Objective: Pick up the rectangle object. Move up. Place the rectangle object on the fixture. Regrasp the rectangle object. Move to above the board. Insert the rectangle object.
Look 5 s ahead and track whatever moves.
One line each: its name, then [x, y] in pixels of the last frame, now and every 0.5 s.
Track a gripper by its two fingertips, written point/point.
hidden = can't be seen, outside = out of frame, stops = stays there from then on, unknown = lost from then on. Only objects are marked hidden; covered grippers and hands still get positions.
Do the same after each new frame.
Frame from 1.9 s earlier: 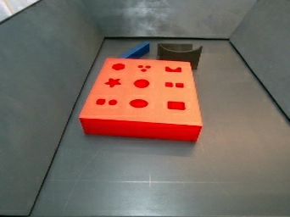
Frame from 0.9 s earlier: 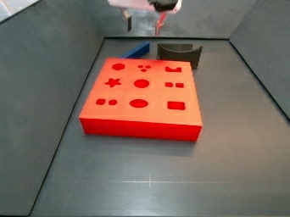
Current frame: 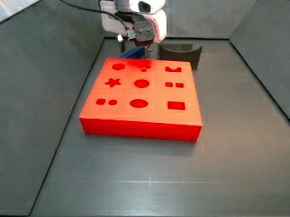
blue rectangular block: [135, 53] [134, 53] [133, 53] [133, 48] [132, 37] [131, 22] [133, 8] [143, 4] [160, 2] [174, 2] [182, 4]
gripper: [146, 58]/[125, 53] [140, 56]/[130, 54] [138, 57]/[129, 55] [139, 53]/[129, 51] [139, 39]/[129, 38] [140, 23]/[128, 22] [139, 3]/[128, 3] [152, 1]/[137, 1] outside/[153, 0] outside/[166, 0] [190, 6]/[176, 7]

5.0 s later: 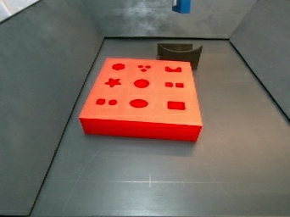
blue rectangular block: [182, 4] [184, 4] [183, 7] [182, 24] [181, 37] [180, 45] stops
gripper: [190, 6]/[176, 7] [192, 5]/[177, 6] [192, 6]/[178, 7] [189, 28]/[176, 28] [188, 45]/[176, 45] [193, 47]/[170, 47] [199, 32]/[170, 32] [204, 10]/[173, 10] outside outside outside

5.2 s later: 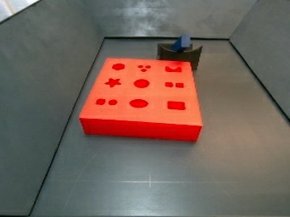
blue rectangular block: [180, 45] [180, 45] [180, 45] [180, 45] [180, 45] [180, 45] hidden [184, 30] [183, 15] [181, 0] hidden
gripper: outside outside outside outside [203, 12]/[172, 10] [199, 35]/[170, 35] [191, 50]/[174, 51] [192, 39]/[179, 38] [195, 13]/[180, 12] outside outside

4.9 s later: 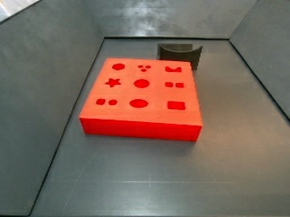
blue rectangular block: hidden [159, 0] [144, 1] [141, 4] [145, 11] [148, 25] [150, 39] [154, 49] [167, 53] [178, 63] [190, 54]
gripper: outside outside outside outside outside [158, 2]/outside [152, 32]/[138, 22] [150, 43]/[144, 33] [161, 44]/[160, 34] [168, 62]/[167, 50] [186, 50]/[185, 39]

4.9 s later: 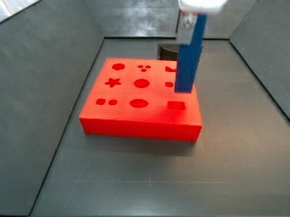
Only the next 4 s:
blue rectangular block: [190, 52] [188, 61] [182, 68] [182, 73] [182, 74] [184, 73] [185, 75] [182, 84] [177, 97]
gripper: [185, 45]/[184, 34] [184, 54]/[183, 42] [178, 60]/[177, 48] [178, 65]/[177, 52] [177, 65]/[176, 53] [179, 65]/[177, 53] [181, 66]/[179, 54] [179, 70]/[177, 57] [174, 92]/[173, 80]

